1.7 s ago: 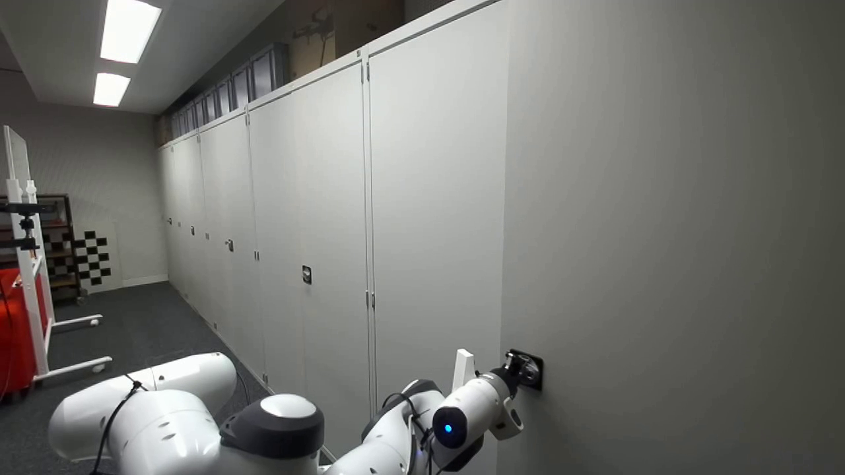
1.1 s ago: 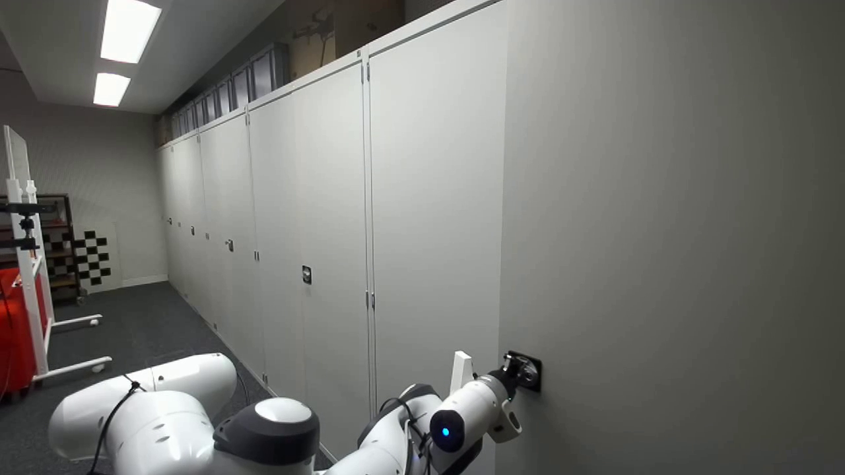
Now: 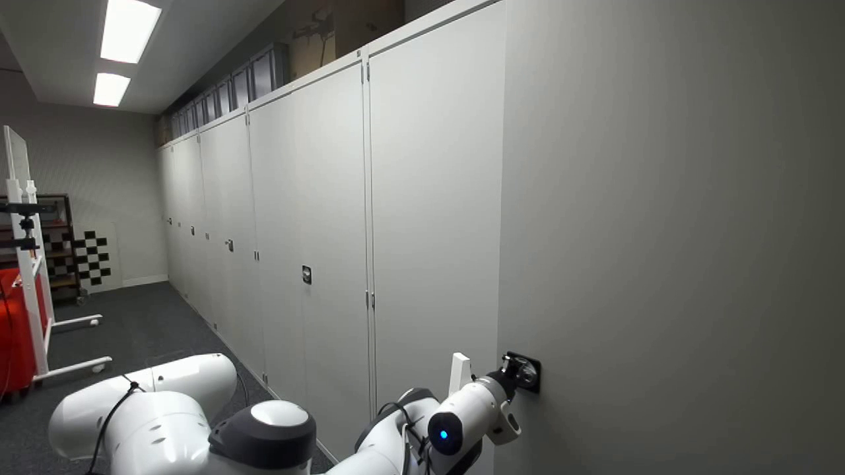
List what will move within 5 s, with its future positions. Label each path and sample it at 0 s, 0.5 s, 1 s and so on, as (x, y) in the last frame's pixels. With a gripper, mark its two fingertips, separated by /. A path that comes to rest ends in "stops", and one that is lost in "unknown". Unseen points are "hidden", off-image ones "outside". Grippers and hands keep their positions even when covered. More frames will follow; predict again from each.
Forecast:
gripper: (518, 376)/(519, 365) (518, 376)/(519, 365) (516, 375)/(518, 354) (492, 320)/(489, 289) (468, 314)/(460, 283) (460, 334)/(445, 306) (452, 342)/(433, 317) (448, 337)/(425, 316) (445, 326)/(418, 310) (442, 314)/(414, 304) (438, 301)/(410, 295)

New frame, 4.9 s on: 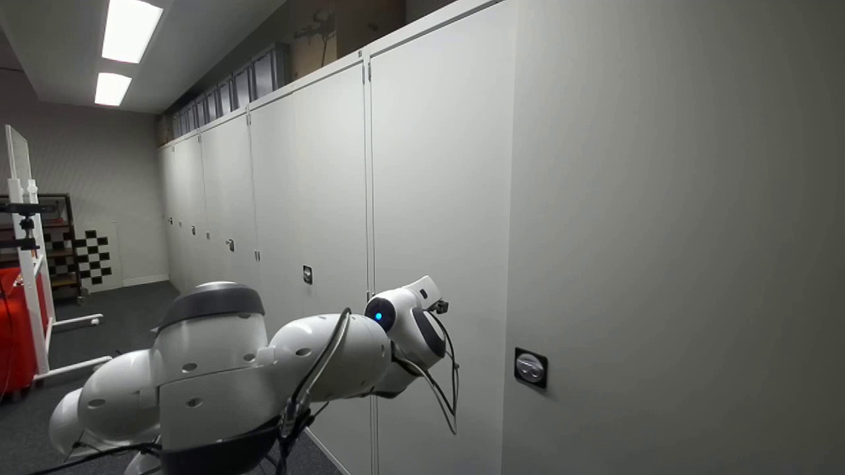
gripper: (439, 302)/(411, 296) (434, 293)/(406, 293) (430, 292)/(403, 297) (424, 295)/(398, 304) (425, 304)/(400, 315) (437, 308)/(413, 322) (440, 320)/(416, 335) (438, 323)/(414, 338) (438, 331)/(414, 344) (442, 348)/(417, 355) (438, 356)/(414, 359)

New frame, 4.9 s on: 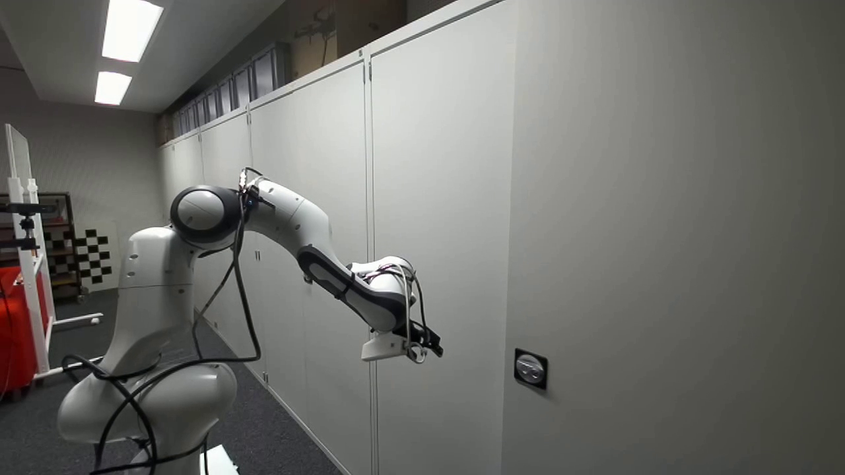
gripper: (439, 354)/(415, 358) (444, 351)/(421, 351) (455, 348)/(434, 346) (467, 343)/(448, 341) (481, 327)/(465, 326) (489, 313)/(477, 313) (497, 304)/(487, 304) (500, 298)/(491, 294) (504, 297)/(495, 291) (508, 298)/(500, 290) (511, 295)/(503, 287)

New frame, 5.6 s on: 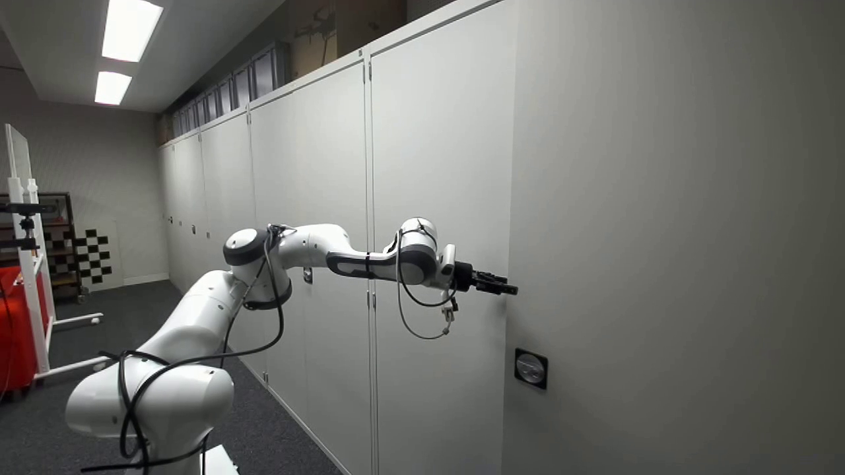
grey cabinet door: (676, 240) (675, 240) (675, 240) (673, 240) (671, 240) (670, 240) (667, 240) (664, 240) (660, 240) stops
gripper: (515, 291)/(506, 283) (520, 292)/(511, 284) (521, 294)/(512, 287) (515, 296)/(508, 291) (511, 297)/(504, 293) (507, 298)/(501, 295) (499, 302)/(495, 299) (489, 310)/(488, 306) (483, 322)/(486, 316) (478, 341)/(485, 333) (470, 359)/(483, 349)

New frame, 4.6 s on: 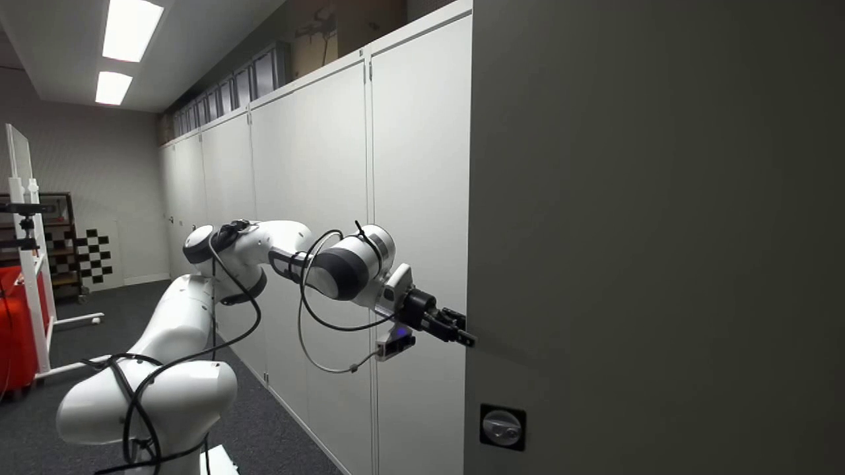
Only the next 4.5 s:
grey cabinet door: (656, 240) (655, 240) (655, 240) (657, 240) (660, 240) (667, 240) (672, 240) (678, 240) (685, 240) (697, 240)
gripper: (477, 345)/(485, 337) (469, 362)/(483, 353) (464, 395)/(486, 382) (460, 432)/(491, 415) outside/(495, 460) outside outside outside outside outside

